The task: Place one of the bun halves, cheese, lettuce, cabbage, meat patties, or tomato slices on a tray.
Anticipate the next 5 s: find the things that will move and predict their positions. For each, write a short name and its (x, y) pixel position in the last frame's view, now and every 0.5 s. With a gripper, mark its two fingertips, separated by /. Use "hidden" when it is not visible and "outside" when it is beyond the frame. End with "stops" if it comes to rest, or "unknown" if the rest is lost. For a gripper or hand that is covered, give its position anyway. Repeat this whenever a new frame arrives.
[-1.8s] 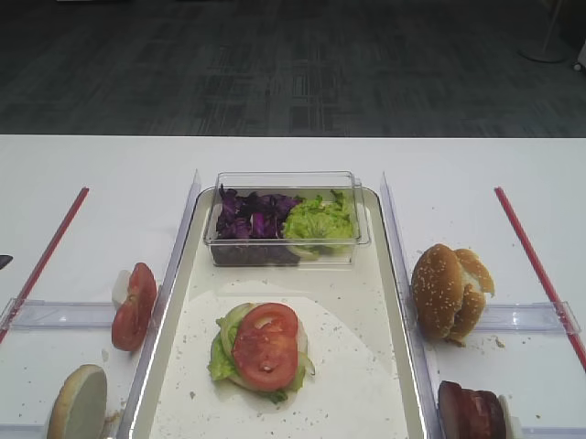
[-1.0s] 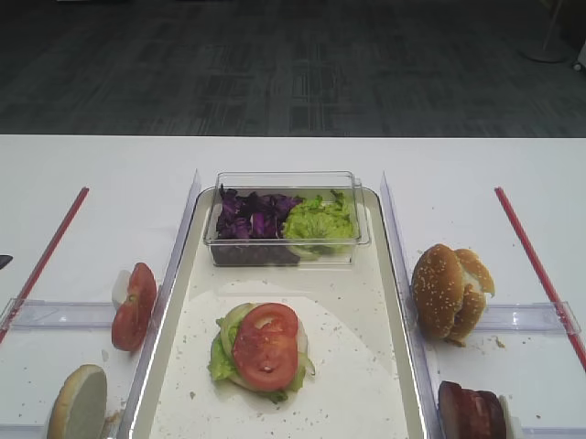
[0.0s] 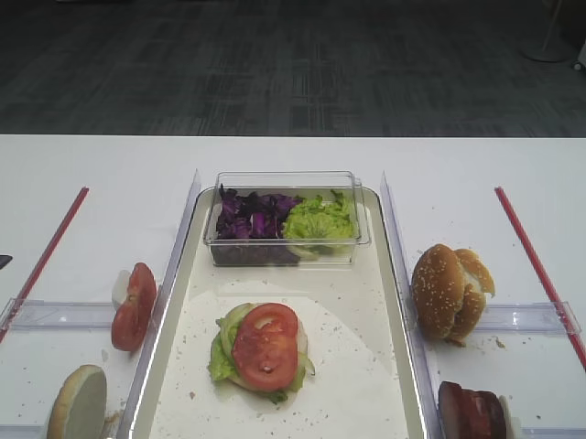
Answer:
robot's right gripper: outside outside outside (577, 380)/outside (535, 429)/outside outside outside outside/(507, 437) (397, 411)/(468, 395) (413, 408)/(474, 393) (404, 404)/(459, 395)

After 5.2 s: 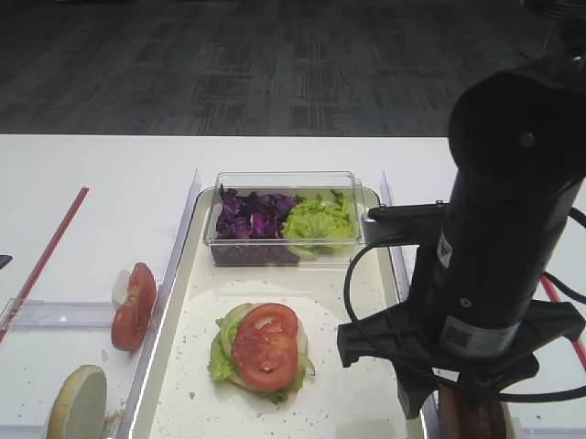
robot's right gripper: (408, 408)/(459, 401) (412, 399)/(461, 391) (418, 394)/(466, 385) (418, 401)/(465, 393) (418, 411)/(461, 403) (421, 410)/(457, 403) (428, 409)/(454, 404) (438, 407)/(454, 404) (441, 407)/(456, 403) (445, 402)/(460, 398) (449, 398)/(463, 395)

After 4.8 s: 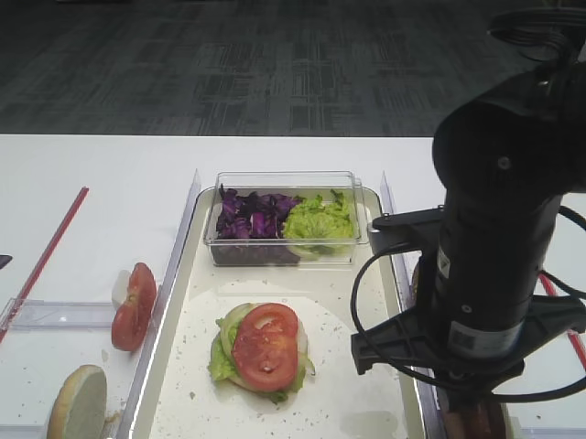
round pink meat slice: (455, 415) (453, 391) (450, 366) (450, 361) (411, 353) (368, 343) (330, 334) (292, 326) (282, 322) (280, 320) (268, 333)
robot's right gripper: (447, 403)/(462, 399) (447, 379)/(462, 376) (436, 340)/(452, 337) (437, 339)/(453, 336) (402, 334)/(416, 330) (339, 326)/(353, 323) (288, 300)/(301, 301) (282, 299)/(295, 300) (284, 301)/(296, 301) (292, 287)/(301, 292) (279, 309)/(287, 314)

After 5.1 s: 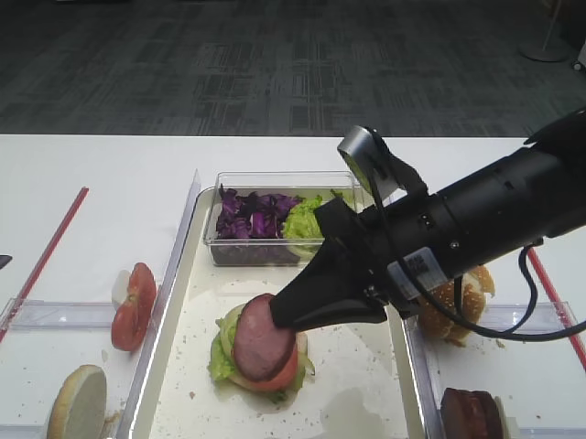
round pink meat slice: (265, 337) (243, 337) (241, 337) (253, 321) (257, 313) (257, 315) (258, 319) (258, 324) (259, 325) (259, 326) (264, 333)
robot's right gripper: (276, 310)/(284, 315) (258, 313)/(264, 319) (256, 316)/(261, 322) (273, 295)/(278, 302) (274, 299)/(278, 305) (271, 300)/(276, 307) (272, 307)/(278, 314) (272, 305)/(277, 311) (273, 307)/(278, 314) (273, 307)/(278, 314) (267, 300)/(283, 320)

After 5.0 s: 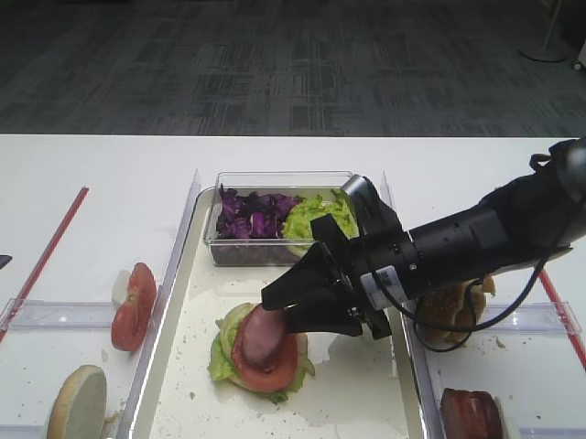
robot's right gripper: (267, 299)/(283, 320) (261, 290)/(286, 321) (259, 286)/(288, 322) (261, 297)/(290, 331) (264, 293)/(299, 322) (277, 276)/(319, 297) (308, 231)/(354, 240) (360, 218)/(409, 207) (399, 212)/(449, 191) (410, 209)/(460, 186) (483, 190)/(539, 176)

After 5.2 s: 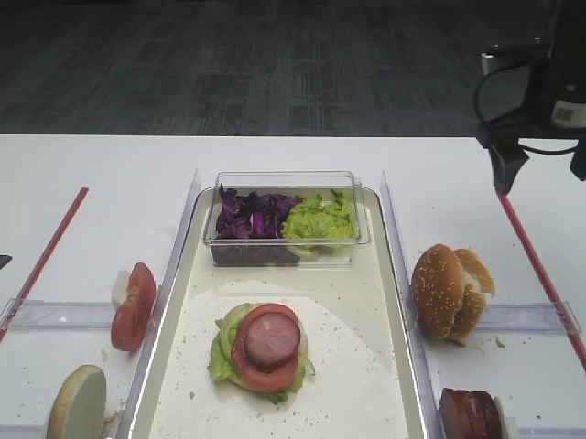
robot's right gripper: (509, 187)/(567, 175) (540, 183)/outside (540, 174)/outside outside outside outside outside stops

